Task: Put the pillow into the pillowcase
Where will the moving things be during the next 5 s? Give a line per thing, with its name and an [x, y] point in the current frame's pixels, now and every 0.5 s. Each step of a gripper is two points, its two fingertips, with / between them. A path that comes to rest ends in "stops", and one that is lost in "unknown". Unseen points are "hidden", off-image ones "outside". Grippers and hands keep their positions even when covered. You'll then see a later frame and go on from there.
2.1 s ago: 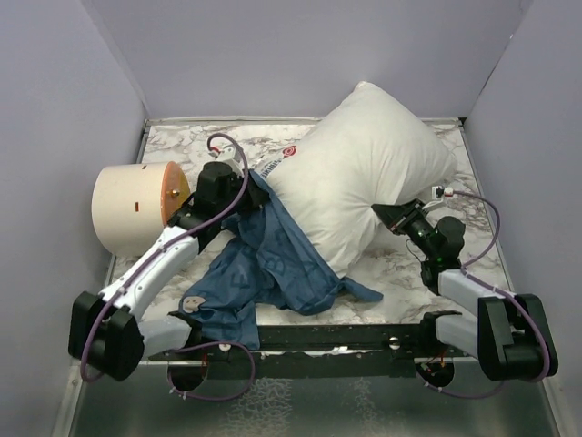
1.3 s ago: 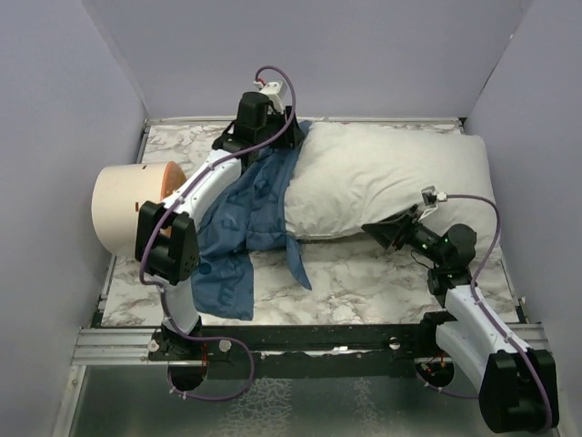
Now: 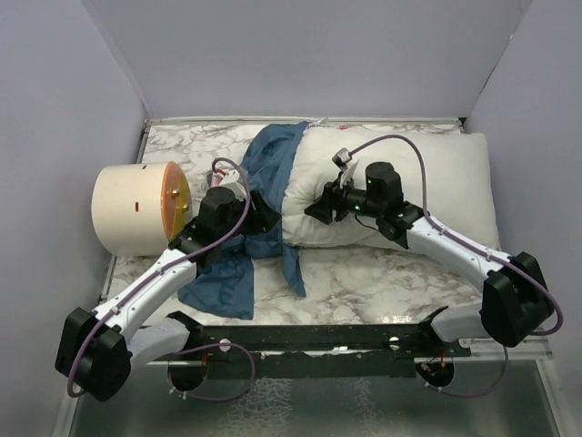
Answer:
white pillow: [391, 190] [389, 191] [388, 191] [391, 189] [394, 190] [395, 191] [394, 189] [390, 187] [381, 189] [376, 192] [376, 194]
blue pillowcase: [249, 223] [247, 223] [247, 223] [247, 219] [249, 218] [250, 218] [249, 216] [247, 212] [243, 213] [239, 215] [237, 216]
robot's left gripper: [269, 216]/[281, 215] [272, 216]/[284, 216] [278, 218]/[278, 218] [302, 211]/[302, 211] [305, 231]/[305, 231] [300, 230]/[300, 230] [297, 229]/[297, 229] [295, 221]/[295, 221] [296, 218]/[296, 218] [287, 235]/[301, 237] [259, 189]/[278, 193]
robot's right gripper: [306, 208]/[315, 201] [307, 208]/[312, 205] [306, 209]/[310, 207] [295, 201]/[296, 201] [298, 207]/[300, 206] [318, 216]/[331, 193] [307, 240]/[321, 209] [306, 209]/[307, 207] [286, 197]/[287, 196] [285, 234]/[291, 228] [295, 235]/[307, 207]

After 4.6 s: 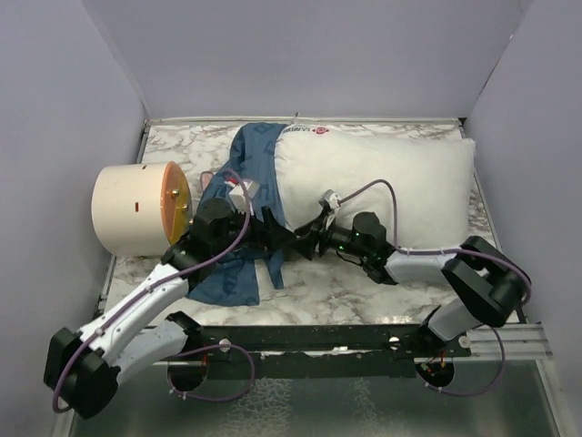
white pillow: [376, 193] [376, 194] [376, 196] [376, 201] [376, 203] [376, 203] [380, 208] [388, 216] [398, 226] [398, 225] [396, 212]
blue pillowcase: [238, 215] [237, 216] [236, 218] [235, 223] [234, 229] [236, 228] [241, 232] [248, 241] [253, 253] [253, 253] [258, 235]
robot's left gripper: [281, 232]/[296, 236] [255, 181]/[274, 184] [248, 180]/[266, 181] [253, 174]/[271, 175] [262, 152]/[280, 156] [281, 151]/[281, 151] [317, 142]/[317, 142] [315, 188]/[315, 188] [314, 209]/[314, 209] [314, 209]/[314, 209] [326, 168]/[326, 168]
robot's right gripper: [287, 241]/[294, 230] [291, 218]/[308, 187] [288, 126]/[310, 116] [298, 165]/[299, 164] [294, 168]/[296, 167] [294, 168]/[296, 167] [299, 160]/[301, 159] [311, 195]/[317, 188] [326, 189]/[348, 163] [327, 179]/[349, 166] [334, 164]/[335, 163]

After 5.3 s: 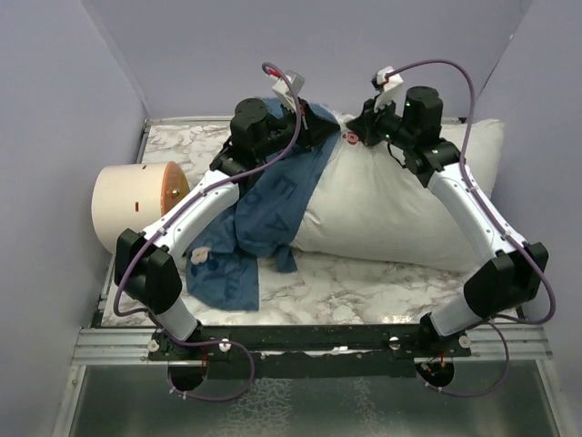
white pillow: [396, 193] [406, 216] [406, 218] [406, 219] [406, 219] [404, 208] [396, 191] [389, 186] [381, 187] [367, 187] [355, 200]
blue pillowcase: [261, 206] [271, 192] [269, 196] [268, 198] [268, 198] [284, 177] [287, 162] [281, 164] [274, 168] [262, 174] [253, 199]
robot's left gripper: [338, 124]/[338, 124] [316, 196]/[317, 196] [276, 188]/[295, 200] [289, 135]/[310, 150] [319, 143]/[329, 151] [352, 126]/[352, 126] [350, 142]/[350, 142] [323, 160]/[323, 160] [322, 161]/[322, 161] [336, 161]/[336, 162] [304, 215]/[316, 224]
robot's right gripper: [347, 123]/[348, 123] [341, 187]/[342, 186] [336, 197]/[337, 196] [335, 198]/[336, 197] [335, 198]/[336, 196] [333, 181]/[334, 180] [322, 172]/[324, 170] [334, 208]/[351, 179] [341, 187]/[364, 173] [323, 164]/[324, 164] [331, 234]/[340, 218]

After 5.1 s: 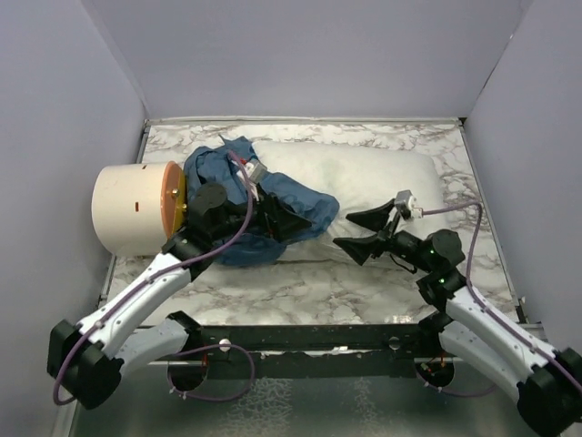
white pillow: [353, 204] [353, 204] [353, 204] [353, 204] [353, 205] [353, 206] [353, 206] [351, 213] [354, 222] [359, 232] [363, 231]
blue pillowcase: [251, 206] [254, 210] [253, 210] [252, 208] [253, 209] [254, 209] [254, 209] [253, 217] [255, 227] [257, 239] [260, 236]
robot's left gripper: [297, 211]/[311, 222] [251, 145]/[276, 149] [226, 148]/[253, 144] [223, 161]/[250, 150] [217, 162]/[246, 155] [219, 164]/[247, 161] [221, 158]/[249, 155] [240, 165]/[257, 161] [272, 165]/[272, 165] [300, 195]/[300, 195] [298, 191]/[298, 191]
robot's right gripper: [335, 236]/[347, 214] [323, 187]/[344, 167] [321, 184]/[342, 169] [318, 184]/[337, 170] [318, 181]/[337, 163] [307, 171]/[325, 155] [304, 166]/[321, 152] [313, 175]/[316, 172] [321, 203]/[322, 202] [326, 213]/[335, 193] [308, 186]/[318, 176]

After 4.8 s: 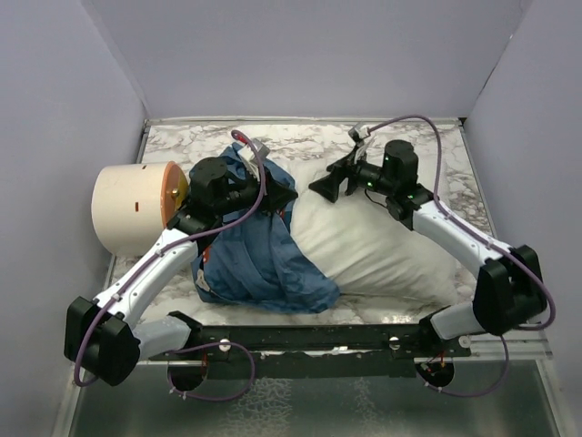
white pillow: [360, 234] [369, 226] [384, 213] [390, 216] [391, 218] [391, 218] [391, 218] [387, 204] [386, 166] [373, 176] [373, 176]
blue pillowcase: [257, 241] [263, 228] [279, 191] [275, 195] [276, 198] [276, 198] [273, 198] [270, 193] [268, 156] [265, 180] [265, 180]
robot's left gripper: [299, 194]/[299, 194] [315, 145]/[315, 145] [352, 114]/[352, 114] [304, 210]/[314, 220] [271, 142]/[301, 149] [288, 128]/[323, 123] [307, 144]/[310, 144] [320, 137]/[321, 137] [327, 111]/[327, 112] [279, 170]/[303, 177] [271, 182]/[301, 181]
robot's right gripper: [310, 185]/[326, 168] [311, 177]/[312, 176] [354, 133]/[355, 132] [332, 191]/[333, 190] [332, 196]/[333, 195] [332, 197]/[333, 195] [332, 197]/[333, 196] [326, 184]/[327, 183] [325, 150]/[327, 149] [325, 200]/[326, 199] [325, 201]/[326, 200]

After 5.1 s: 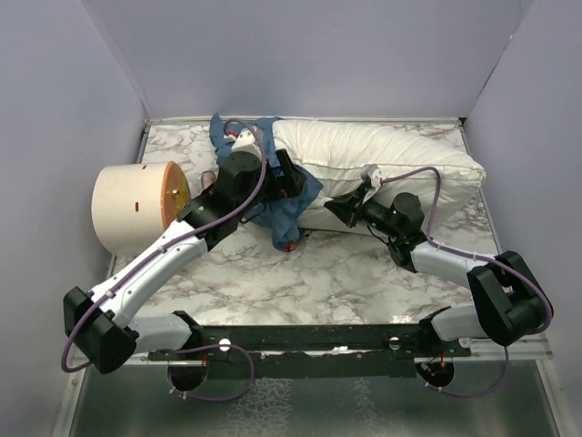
white pillow: [373, 176] [373, 176] [371, 171] [364, 178] [354, 198] [346, 207] [341, 208] [336, 210] stops
blue pillowcase: [265, 180] [266, 180] [264, 176] [256, 182] [244, 196] [239, 199] [232, 203] [225, 207] stops
robot's left gripper: [274, 181]/[305, 176] [288, 162]/[302, 156] [307, 158]/[307, 158] [307, 206]/[307, 206] [294, 230]/[294, 230] [281, 236]/[281, 236] [283, 236]/[283, 236] [270, 244]/[284, 248] [253, 201]/[268, 205] [223, 193]/[240, 198] [231, 193]/[231, 193]
robot's right gripper: [325, 201]/[326, 200] [325, 201]/[326, 200] [320, 198]/[321, 196] [312, 220]/[314, 216] [312, 188]/[324, 159] [281, 197]/[282, 195] [266, 195]/[267, 194] [266, 210]/[267, 209] [270, 213]/[271, 212] stops

